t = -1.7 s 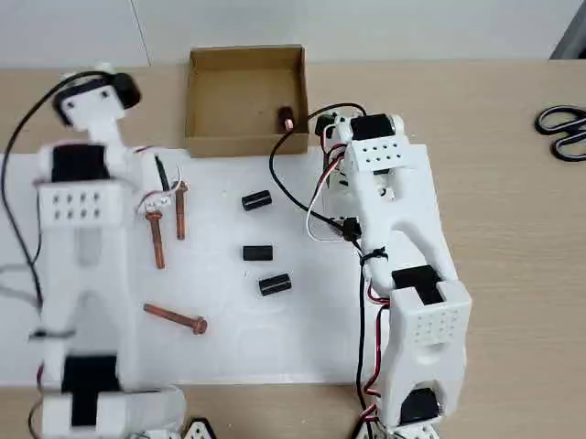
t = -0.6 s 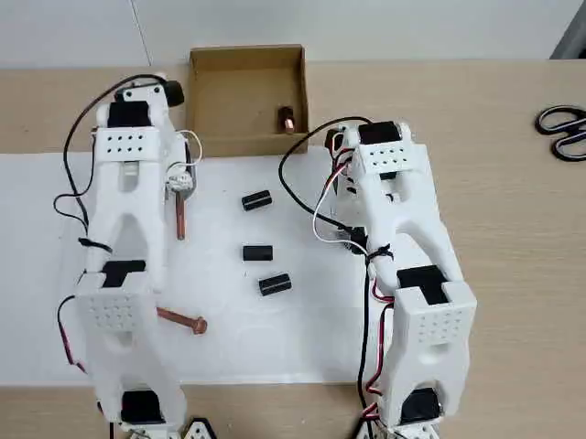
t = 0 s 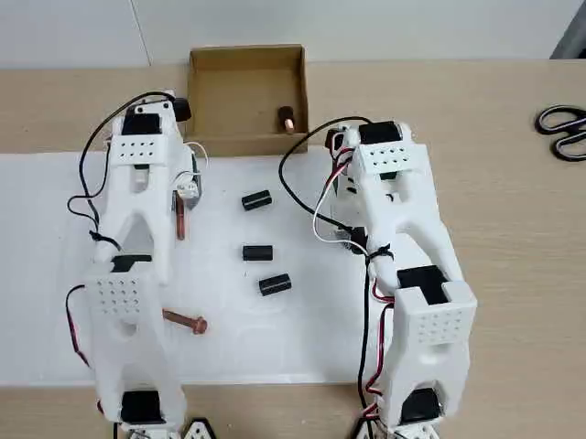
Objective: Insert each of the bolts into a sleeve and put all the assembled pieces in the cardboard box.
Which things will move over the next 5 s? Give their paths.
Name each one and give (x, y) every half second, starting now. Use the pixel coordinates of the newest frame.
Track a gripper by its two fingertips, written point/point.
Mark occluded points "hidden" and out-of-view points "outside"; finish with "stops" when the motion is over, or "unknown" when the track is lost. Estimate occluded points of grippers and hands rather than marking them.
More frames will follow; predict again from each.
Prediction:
copper bolt: (180, 210) (183, 208) (182, 200) (176, 191) (164, 194) (187, 220) hidden hidden (204, 237) (226, 245) (238, 254)
black sleeve: hidden hidden hidden hidden (354, 211) hidden (320, 277) (296, 289) (267, 304) stops
left gripper: (172, 205)/(193, 201) (177, 201)/(191, 199) (177, 193)/(187, 192) (170, 183)/(181, 181) (155, 183)/(168, 179) (175, 204)/(188, 198) (179, 201)/(194, 193) (185, 212)/(200, 203) (191, 226)/(207, 218) (213, 233)/(229, 226) (226, 241)/(242, 235)
right gripper: (353, 242)/(354, 227) (353, 242)/(354, 227) (353, 242)/(354, 227) (353, 235)/(356, 220) (346, 214)/(358, 201) (309, 251)/(324, 240) (309, 282)/(327, 271) (287, 299)/(305, 288) (259, 313)/(277, 302) (255, 310)/(274, 299) (254, 309)/(273, 298)

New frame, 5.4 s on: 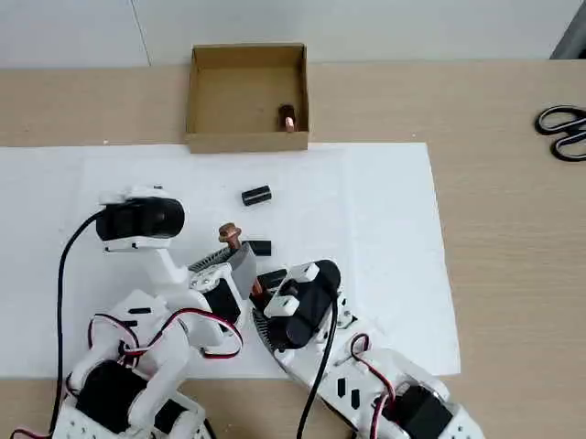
copper bolt: (244, 262) (252, 277) (255, 291) (260, 298) (266, 302) (274, 295) (285, 286) (307, 243) (289, 170) (273, 123) hidden
black sleeve: (265, 304) (268, 304) hidden hidden hidden (270, 309) (285, 297) (308, 251) (290, 173) (261, 105) (245, 78)
left gripper: (233, 248)/(248, 242) (243, 269)/(260, 265) (246, 283)/(263, 280) (250, 289)/(266, 292) (255, 289)/(270, 301) (237, 262)/(266, 266) (194, 238)/(209, 237) (159, 234)/(167, 232) (153, 242)/(162, 240) (153, 248)/(163, 246) (153, 249)/(163, 247)
right gripper: (254, 309)/(274, 299) (257, 316)/(277, 304) (259, 321)/(278, 308) (262, 324)/(280, 311) (267, 325)/(284, 312) (258, 313)/(278, 303) (272, 299)/(293, 291) (294, 252)/(316, 246) (277, 178)/(299, 172) (250, 115)/(272, 108) (236, 91)/(256, 83)

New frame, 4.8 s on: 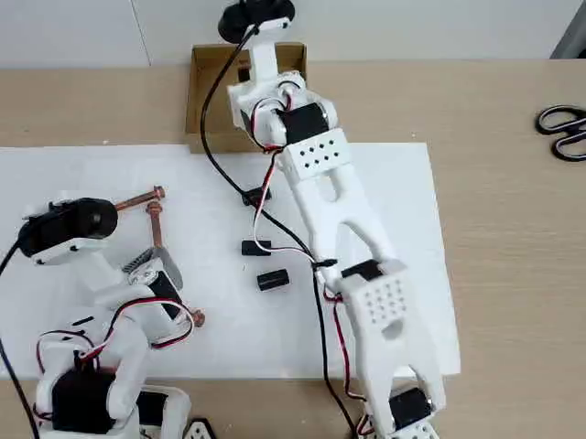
black sleeve: (245, 78) (244, 78) hidden hidden hidden hidden (267, 118) stops
left gripper: (153, 248)/(163, 246) (153, 250)/(163, 248) (155, 258)/(164, 256) (155, 259)/(164, 257) (154, 258)/(163, 256) (153, 257)/(163, 255) (154, 258)/(164, 256) (157, 262)/(166, 260) stops
right gripper: (236, 91)/(256, 83) (235, 91)/(255, 83) (249, 103)/(271, 97) (254, 115)/(276, 105) (256, 127)/(279, 113) (260, 161)/(277, 139) (264, 213)/(265, 185) (252, 233)/(253, 206) (250, 248)/(253, 222) (251, 256)/(254, 231) (255, 256)/(256, 235)

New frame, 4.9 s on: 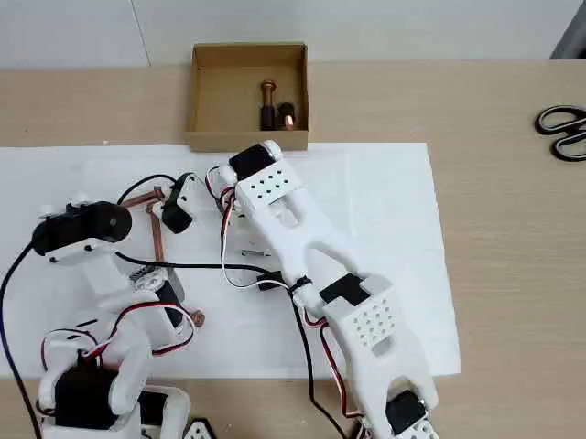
left gripper: (157, 262)/(166, 261) (157, 262)/(166, 261) (157, 262)/(166, 261) (157, 262)/(166, 261) (157, 262)/(166, 261) (157, 262)/(166, 261) (157, 262)/(166, 260) (151, 242)/(161, 240) (136, 188)/(145, 184) (114, 174)/(126, 169) (115, 197)/(133, 191)
right gripper: (255, 256)/(256, 234) (255, 255)/(256, 239) (253, 253)/(255, 236) (251, 251)/(254, 234) (254, 241)/(258, 225) (277, 203)/(287, 188) (354, 164)/(370, 155) (409, 185)/(427, 181) (418, 224)/(438, 222) (418, 251)/(438, 248) (427, 268)/(447, 265)

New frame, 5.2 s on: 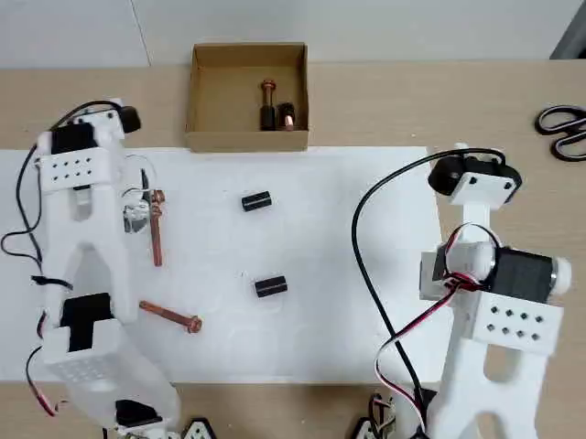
copper bolt: (156, 235) (156, 235) (156, 235) (156, 235) (156, 235) (155, 235) (155, 235) (156, 235) (156, 235) (156, 205) (161, 211)
left gripper: (122, 212)/(143, 206) (142, 225)/(164, 220) (142, 209)/(164, 205) (148, 215)/(170, 211) (146, 210)/(168, 206) (143, 214)/(164, 210) (144, 219)/(164, 216) (147, 226)/(165, 223) (150, 227)/(163, 225) (149, 192)/(162, 191) (152, 198)/(166, 194)
right gripper: (434, 273)/(453, 271) (434, 273)/(453, 271) (433, 273)/(452, 271) (430, 276)/(450, 274) (430, 276)/(450, 274) (430, 276)/(450, 274) (430, 276)/(450, 274) (430, 276)/(450, 274) (430, 276)/(450, 274) (431, 276)/(450, 274) (392, 285)/(413, 281)

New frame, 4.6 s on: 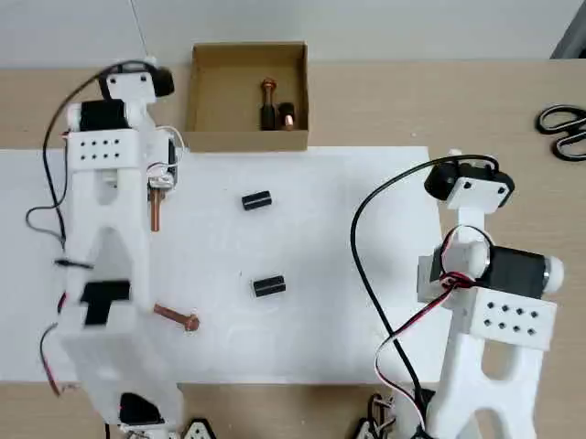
copper bolt: (156, 198) (162, 214) (168, 230) (179, 247) (209, 266) (230, 279) (239, 279) (238, 285) (242, 297) (255, 306) (268, 316)
black sleeve: hidden hidden hidden (304, 300) (283, 312) (268, 318) (264, 320) (260, 322) hidden hidden hidden
left gripper: (149, 184)/(162, 183) (152, 201)/(167, 197) (155, 218)/(173, 210) (164, 236)/(183, 225) (194, 254)/(216, 245) (216, 265)/(239, 258) (225, 262)/(248, 257) (224, 272)/(246, 266) (228, 285)/(250, 283) (242, 291)/(261, 299) (255, 298)/(273, 315)
right gripper: (431, 276)/(451, 274) (383, 287)/(403, 282) (334, 298)/(356, 290) (291, 310)/(315, 299) (272, 324)/(294, 310) (259, 331)/(280, 316) (254, 332)/(276, 318) (251, 335)/(273, 321) (254, 336)/(275, 321) (260, 336)/(281, 321) (266, 336)/(287, 321)

